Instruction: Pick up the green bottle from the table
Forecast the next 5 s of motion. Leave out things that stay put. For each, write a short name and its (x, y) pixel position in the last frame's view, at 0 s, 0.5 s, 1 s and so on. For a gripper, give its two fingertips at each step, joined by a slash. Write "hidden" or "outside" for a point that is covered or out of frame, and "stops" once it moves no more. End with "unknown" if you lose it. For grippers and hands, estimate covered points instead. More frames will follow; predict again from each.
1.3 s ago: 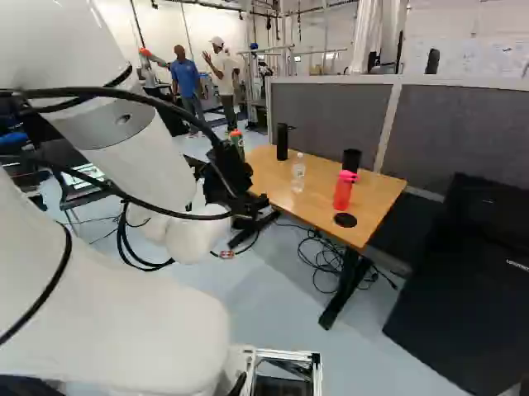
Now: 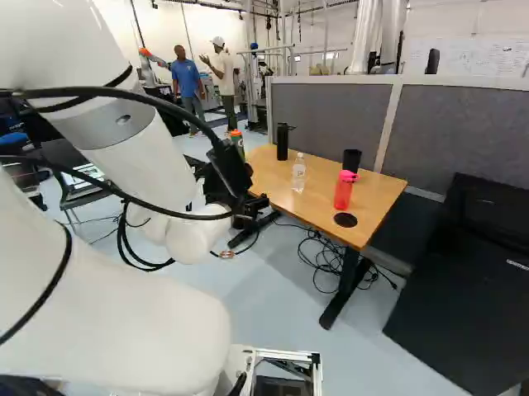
green bottle with orange cap: (237, 146) (243, 147) (250, 149) (261, 153) (273, 159) (272, 171) (270, 183) (264, 187) (258, 189) stops
black robot gripper: (267, 200)/(231, 192) (267, 200)/(231, 192) (267, 200)/(231, 192) (267, 200)/(231, 192) (267, 200)/(231, 192) (267, 200)/(231, 192) (267, 200)/(231, 192) (269, 198)/(234, 191) (272, 195)/(237, 188) (277, 191)/(243, 185) (282, 192)/(248, 185)

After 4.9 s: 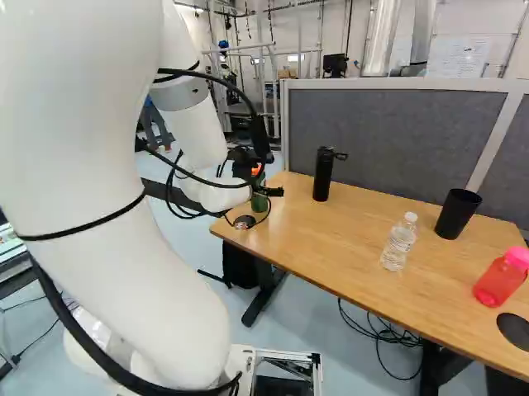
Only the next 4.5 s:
green bottle with orange cap: (258, 189) (258, 189) (260, 187) (264, 185) (262, 178) (261, 176) (259, 178) (256, 182) (250, 191) (245, 199)
black robot gripper: (282, 191)/(248, 185) (283, 192)/(250, 185) (280, 190)/(252, 184) (275, 186)/(255, 182) (275, 180)/(254, 176) (273, 178)/(251, 174) (271, 181)/(250, 177) (269, 184)/(247, 180) (263, 191)/(241, 187) (258, 198)/(236, 194)

